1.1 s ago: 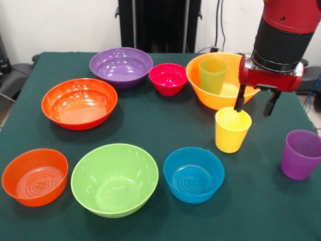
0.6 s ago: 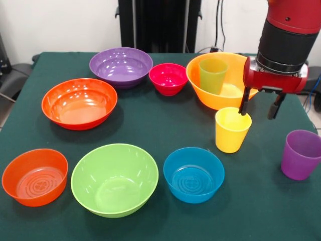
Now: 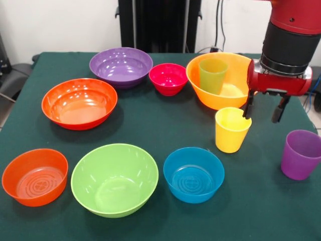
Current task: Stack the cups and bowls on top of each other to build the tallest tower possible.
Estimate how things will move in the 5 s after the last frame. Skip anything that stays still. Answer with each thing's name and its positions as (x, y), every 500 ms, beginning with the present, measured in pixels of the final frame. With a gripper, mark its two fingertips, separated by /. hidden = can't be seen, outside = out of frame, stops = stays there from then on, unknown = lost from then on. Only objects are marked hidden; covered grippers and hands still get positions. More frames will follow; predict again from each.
yellow cup: (232, 130) (232, 130) (232, 130) (232, 130) (230, 130) (223, 130) (223, 103) (229, 72) (239, 42) (249, 41) (261, 44)
gripper: (273, 122)/(252, 119) (277, 121)/(256, 118) (270, 121)/(250, 118) (254, 121)/(236, 117) (250, 129)/(232, 125) (245, 136)/(233, 134) (237, 120)/(237, 120) (246, 76)/(246, 76) (256, 43)/(256, 43) (265, 42)/(265, 42) (277, 43)/(277, 43)

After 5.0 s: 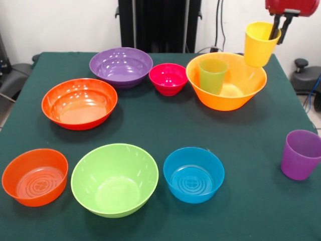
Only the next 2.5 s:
yellow cup: (261, 44) (257, 55) (242, 63) (235, 68) (233, 84) (235, 84)
gripper: (277, 44)/(277, 44) (272, 55)/(272, 55) (255, 64)/(255, 64) (248, 69)/(248, 69) (250, 73)/(242, 71) (251, 74)/(235, 72)

